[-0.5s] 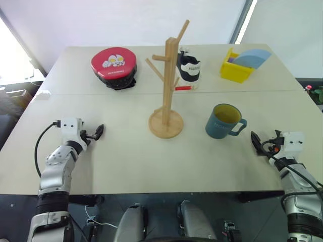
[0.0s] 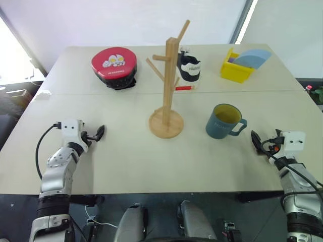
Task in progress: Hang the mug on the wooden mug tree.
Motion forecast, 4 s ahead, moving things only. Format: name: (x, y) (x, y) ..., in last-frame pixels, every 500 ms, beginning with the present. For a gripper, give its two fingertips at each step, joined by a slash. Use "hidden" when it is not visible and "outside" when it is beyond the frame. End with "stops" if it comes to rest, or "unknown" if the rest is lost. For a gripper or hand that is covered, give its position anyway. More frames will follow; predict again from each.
teal mug with yellow interior: (225, 122) (225, 122) (225, 122) (223, 119) (224, 119) (217, 126) (200, 121) (189, 110) (178, 100)
left gripper: (104, 125)/(83, 123) (142, 141)/(125, 129) (179, 157)/(168, 136) (180, 159)/(169, 137) (180, 158)/(169, 136) (180, 157)/(168, 136) (169, 151)/(157, 131) (158, 144)/(145, 125) (149, 137)/(136, 119)
right gripper: (252, 131)/(276, 129) (241, 132)/(264, 129) (230, 133)/(252, 129) (232, 129)/(254, 127) (233, 126)/(251, 123) (229, 127)/(232, 125) (213, 114)/(216, 112) (203, 99)/(206, 97) (193, 88)/(196, 84)

